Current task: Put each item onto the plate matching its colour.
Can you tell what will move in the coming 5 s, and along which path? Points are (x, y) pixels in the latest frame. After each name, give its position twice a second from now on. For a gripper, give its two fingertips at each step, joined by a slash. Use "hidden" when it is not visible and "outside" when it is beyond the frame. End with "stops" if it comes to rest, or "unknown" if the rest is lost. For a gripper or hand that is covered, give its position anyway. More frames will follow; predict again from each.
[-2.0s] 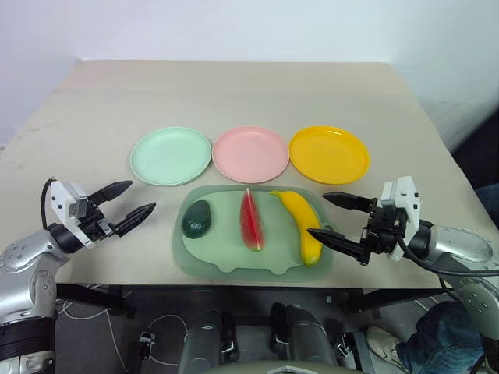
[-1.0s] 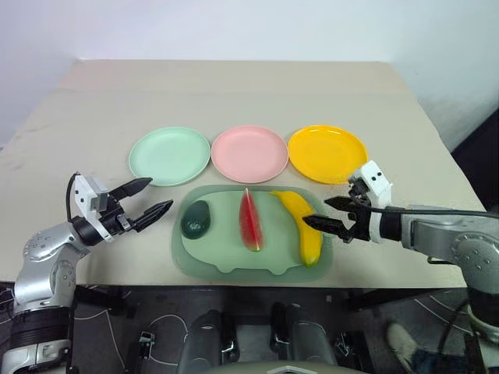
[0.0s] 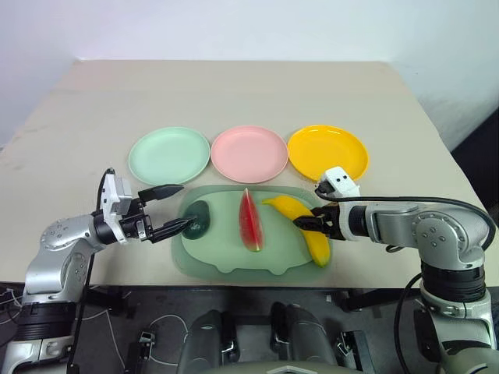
yellow banana: (306, 225) (318, 188) (324, 143) (320, 148) stops
red watermelon slice: (250, 221) (246, 222) (242, 223) (242, 223) (242, 223) (242, 223) (242, 224) (242, 218) (238, 216) (235, 214) (234, 215)
dark green avocado: (196, 220) (191, 221) (185, 224) stops
left gripper: (184, 187)/(196, 217) (186, 185)/(198, 216) (186, 185)/(200, 216) (184, 185)/(200, 214) (181, 185)/(195, 215) (182, 183)/(196, 213) (182, 182)/(196, 210) (184, 178)/(198, 207) stops
right gripper: (310, 211)/(293, 222) (321, 177)/(308, 185) (329, 136)/(319, 141) (330, 132)/(306, 140) (269, 161)/(260, 166) (231, 199)/(222, 207) (225, 203)/(215, 213) (240, 217)/(231, 228) (244, 200)/(225, 227) (241, 202)/(225, 229) (239, 205)/(229, 224)

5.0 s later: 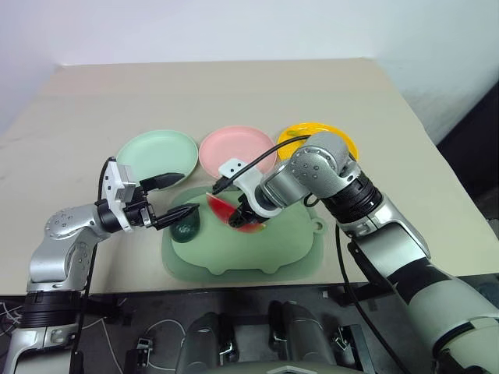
yellow banana: (320, 148) (320, 148) hidden hidden (320, 148) (321, 148) (324, 149) (325, 149) (325, 149) (329, 150) (330, 150)
red watermelon slice: (234, 215) (235, 149) (237, 152) (232, 149) (233, 151) (236, 152) (242, 153) stops
dark green avocado: (185, 224) (182, 224) (182, 224) (182, 224) (183, 224) (186, 223) (189, 222) (190, 221) (196, 210) (189, 187) (165, 151)
left gripper: (185, 175)/(200, 204) (177, 174)/(193, 203) (172, 178)/(188, 206) (172, 178)/(187, 207) (170, 177)/(187, 206) (172, 181)/(189, 209) (174, 191)/(190, 219) (182, 204)/(200, 227) (184, 203)/(208, 221) (174, 183)/(201, 195) (150, 149)/(177, 159)
right gripper: (239, 205)/(229, 224) (240, 146)/(228, 158) (242, 148)/(232, 161) (242, 138)/(221, 156) (263, 137)/(241, 157) (275, 160)/(255, 188) (273, 168)/(255, 202) (282, 170)/(265, 204) (286, 171)/(270, 205) (287, 176)/(270, 209) (283, 180)/(267, 213)

